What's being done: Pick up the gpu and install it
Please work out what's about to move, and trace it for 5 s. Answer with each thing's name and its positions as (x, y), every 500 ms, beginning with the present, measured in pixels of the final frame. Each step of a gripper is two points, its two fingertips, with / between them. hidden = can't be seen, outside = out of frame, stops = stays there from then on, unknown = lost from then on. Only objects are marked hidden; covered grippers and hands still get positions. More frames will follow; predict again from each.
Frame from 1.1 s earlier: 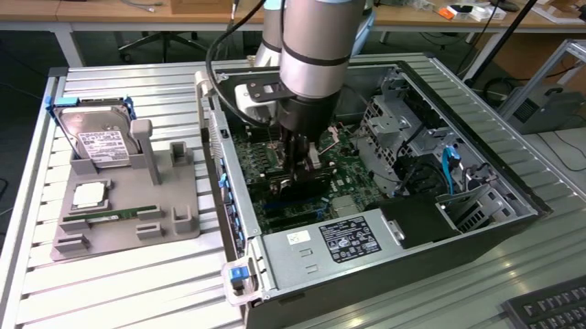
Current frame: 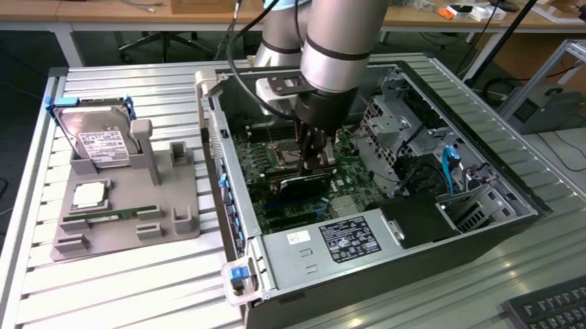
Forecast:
robot gripper: (302, 175)/(301, 169) (309, 174)/(308, 168) (304, 175)/(304, 169) (298, 176)/(297, 171) (285, 180)/(284, 174) (277, 182)/(277, 176) (275, 183)/(275, 178) stops

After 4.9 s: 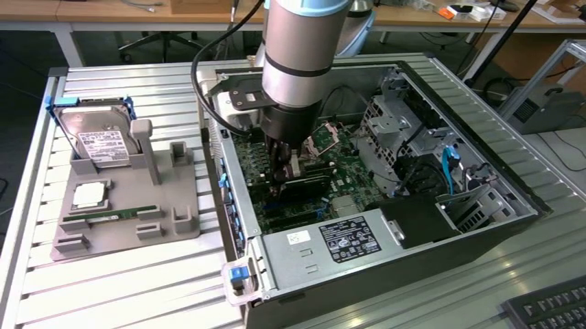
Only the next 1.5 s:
robot gripper: (274, 188)/(274, 183) (279, 185)/(279, 179) (285, 182)/(285, 176) (290, 178)/(290, 173)

